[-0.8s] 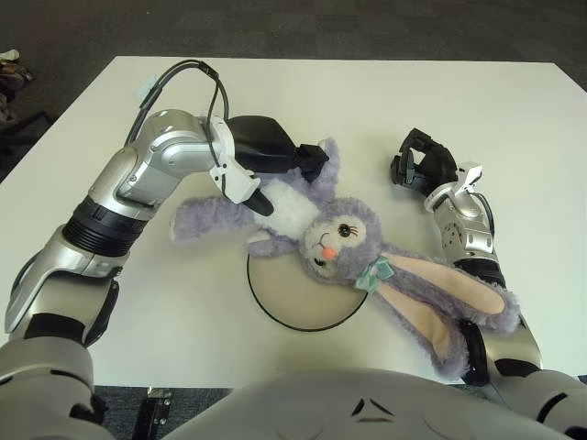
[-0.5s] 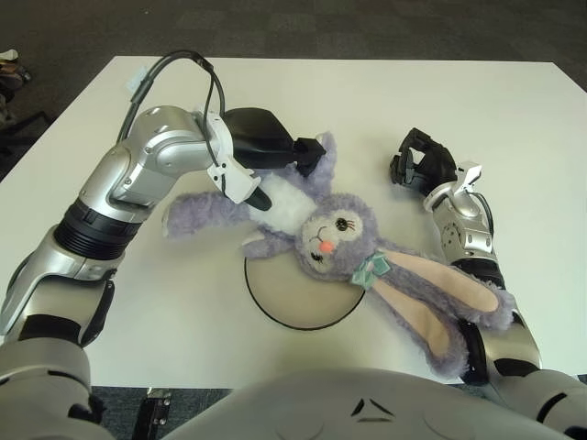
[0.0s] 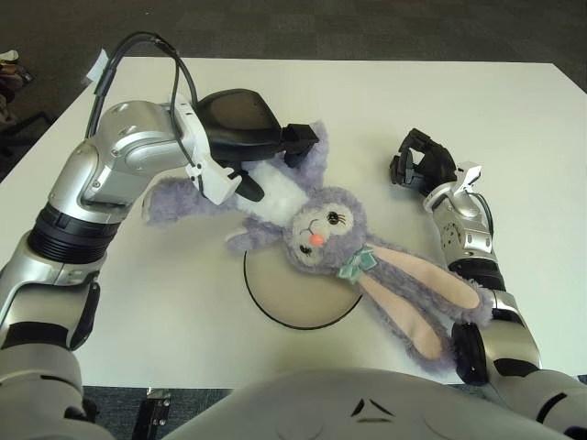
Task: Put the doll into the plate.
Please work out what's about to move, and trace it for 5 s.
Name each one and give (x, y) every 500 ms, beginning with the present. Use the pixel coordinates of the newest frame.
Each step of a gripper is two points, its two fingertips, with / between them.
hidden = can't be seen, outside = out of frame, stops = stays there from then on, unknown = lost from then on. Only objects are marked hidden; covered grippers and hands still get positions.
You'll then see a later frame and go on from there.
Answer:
purple plush rabbit doll: (305, 225) (306, 226) (309, 234) (312, 242) (315, 250) (316, 250) stops
left gripper: (260, 197)/(291, 165) (264, 192)/(286, 165) (262, 207)/(285, 181) (260, 222)/(284, 196) (258, 236)/(283, 212) (264, 241)/(294, 207) (270, 246)/(306, 203) (270, 243)/(330, 180) (263, 234)/(348, 152) (254, 206)/(334, 112) (247, 147)/(294, 47)

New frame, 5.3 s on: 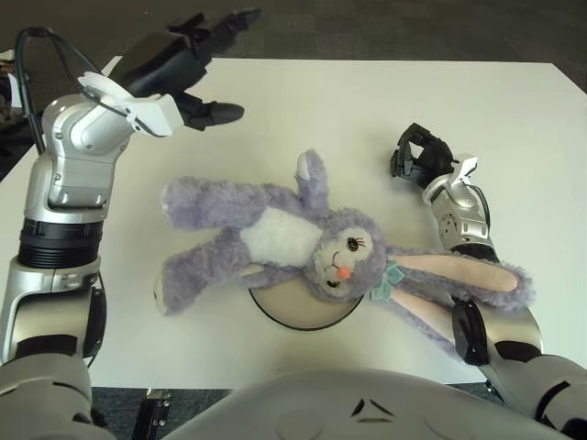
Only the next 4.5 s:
purple plush rabbit doll: (321, 249) (321, 249) (321, 249) (325, 248) (327, 247) stops
left gripper: (243, 112)/(260, 12) (233, 99)/(230, 46) (229, 119)/(238, 97) (223, 125)/(233, 116) (227, 134)/(237, 129) (226, 135)/(235, 130) (227, 135)/(237, 130) (229, 136)/(240, 131) stops
right gripper: (395, 153)/(403, 164) (398, 154)/(405, 165) (398, 155)/(405, 166) (402, 155)/(408, 167) (404, 159)/(410, 170) (407, 159)/(413, 170) (409, 160)/(414, 172) (410, 162)/(415, 174) stops

